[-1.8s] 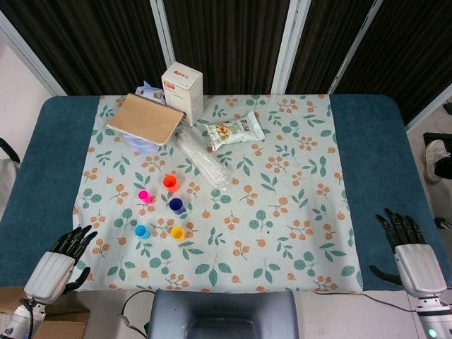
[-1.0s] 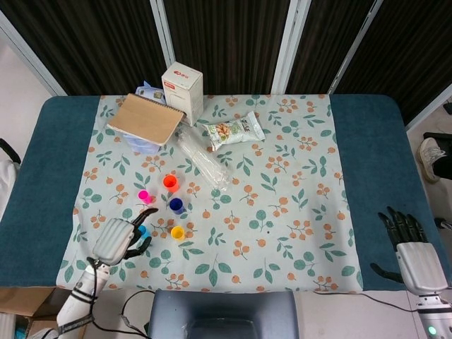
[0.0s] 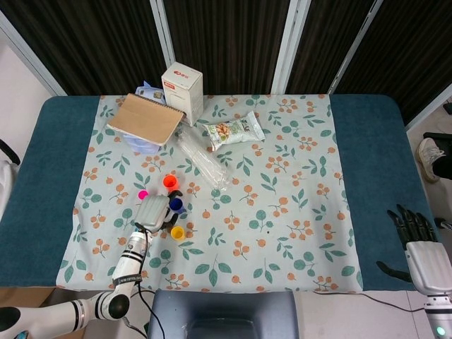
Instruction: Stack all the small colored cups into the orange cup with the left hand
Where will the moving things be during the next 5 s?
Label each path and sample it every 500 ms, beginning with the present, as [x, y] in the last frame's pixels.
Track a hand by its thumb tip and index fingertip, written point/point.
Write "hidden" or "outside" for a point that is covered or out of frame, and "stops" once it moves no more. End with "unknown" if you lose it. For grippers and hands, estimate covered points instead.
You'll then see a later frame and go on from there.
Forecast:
dark blue cup: [177, 206] [177, 205] [171, 190] [166, 179] [168, 181] stops
yellow cup: [178, 233] [178, 233] [178, 233] [178, 233] [178, 233] [178, 233] [178, 233] [178, 233] [178, 229] [173, 205] [166, 176]
left robot hand: [177, 214]/[182, 195] [177, 211]/[181, 196] [171, 196]/[174, 182] [167, 185]/[169, 171] [168, 187]/[170, 168] [177, 203]/[181, 174] [180, 226]/[187, 199] [177, 243]/[186, 224] [176, 236]/[184, 222] [172, 212]/[178, 198] [166, 182]/[169, 169]

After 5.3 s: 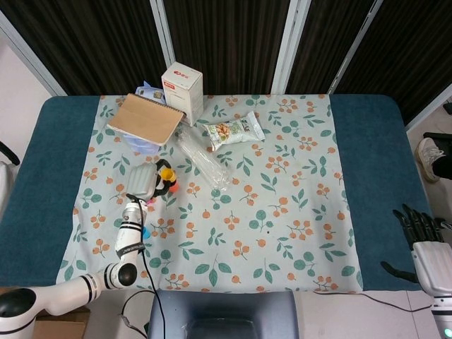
light blue cup: [142, 232] [142, 232] [142, 232] [142, 232] [142, 232] [142, 230] [154, 205] [167, 179] [170, 176] [169, 179] [169, 181]
left robot hand: [168, 182]/[171, 168] [169, 186]/[172, 172] [164, 205]/[167, 173] [151, 234]/[158, 207] [141, 239]/[146, 220] [143, 236]/[146, 225] [155, 211]/[159, 199] [169, 186]/[171, 173] [172, 183]/[175, 171] [170, 186]/[172, 170] [162, 196]/[166, 165]
right robot hand: [381, 262]/[393, 210] [381, 262]/[393, 210] [379, 263]/[391, 211] [376, 266]/[386, 214] [376, 266]/[386, 214] [376, 266]/[386, 214] [375, 266]/[385, 214] [381, 263]/[393, 211] [384, 263]/[396, 210] [384, 263]/[396, 210] [381, 264]/[392, 212]

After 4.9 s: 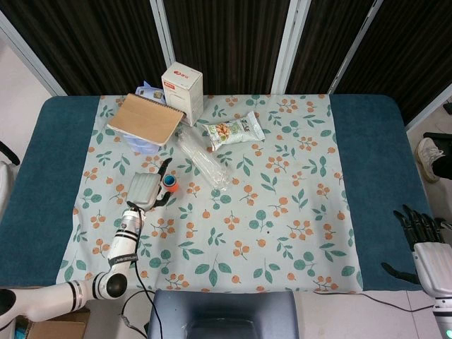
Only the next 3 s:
pink cup: hidden [145, 197] [145, 197] [147, 193] [159, 177] [163, 176] [165, 179]
left robot hand: [168, 192]/[171, 158] [145, 207]/[150, 185] [145, 206]/[149, 189] [146, 198]/[148, 186] [158, 182]/[160, 170] [163, 181]/[164, 169] [164, 185]/[165, 172]

